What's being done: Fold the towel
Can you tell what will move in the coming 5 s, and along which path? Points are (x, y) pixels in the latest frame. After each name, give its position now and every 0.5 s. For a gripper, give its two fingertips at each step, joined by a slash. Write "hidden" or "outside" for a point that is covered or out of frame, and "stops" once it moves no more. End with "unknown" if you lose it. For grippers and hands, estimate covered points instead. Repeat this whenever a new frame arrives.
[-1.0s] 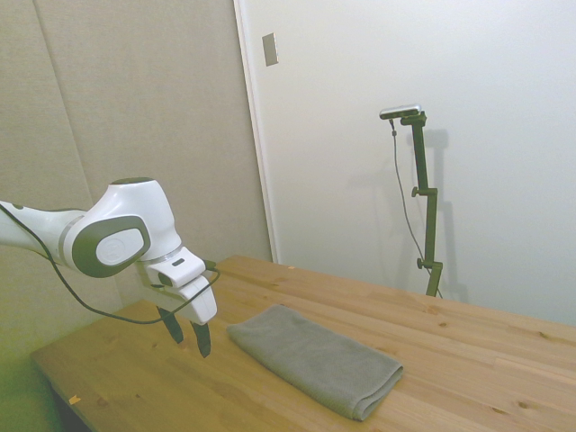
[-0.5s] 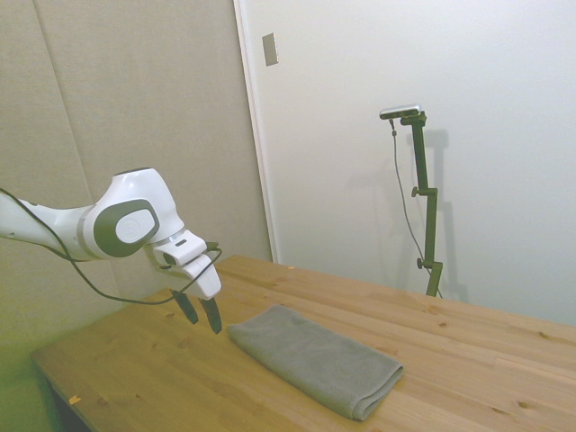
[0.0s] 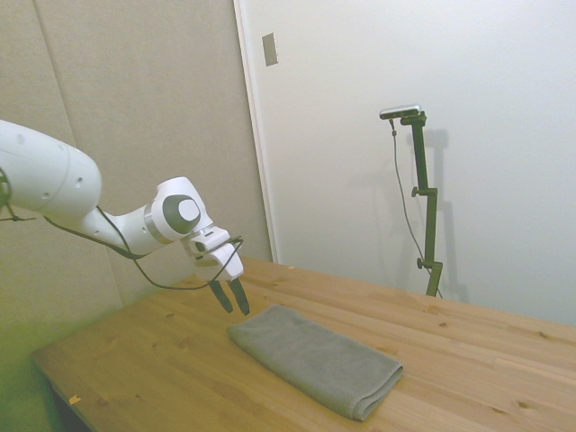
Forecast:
gray towel: (318, 359) (318, 359) (318, 359) (318, 359) (318, 359) (318, 359) (320, 358) (321, 356) (323, 354) (330, 356) (335, 360)
gripper: (246, 312)/(231, 310) (247, 304)/(236, 309) (253, 310)/(242, 316) (262, 314)/(252, 321) (272, 320)/(260, 326) (272, 326)/(263, 330) (267, 326)/(264, 327) (268, 308)/(268, 308) (288, 310)/(287, 310) (307, 323)/(307, 323) (320, 328)/(320, 328)

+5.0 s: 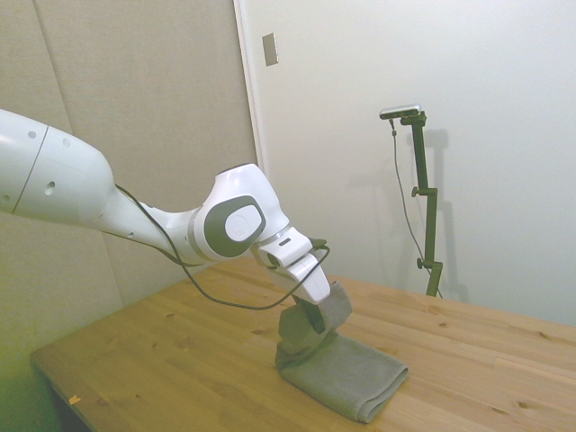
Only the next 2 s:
gray towel: (335, 360) (341, 368) (344, 374) stops
gripper: (320, 328)/(320, 328) (330, 351)/(329, 351) (345, 363)/(339, 358) (341, 360)/(324, 346) (305, 349)/(281, 330)

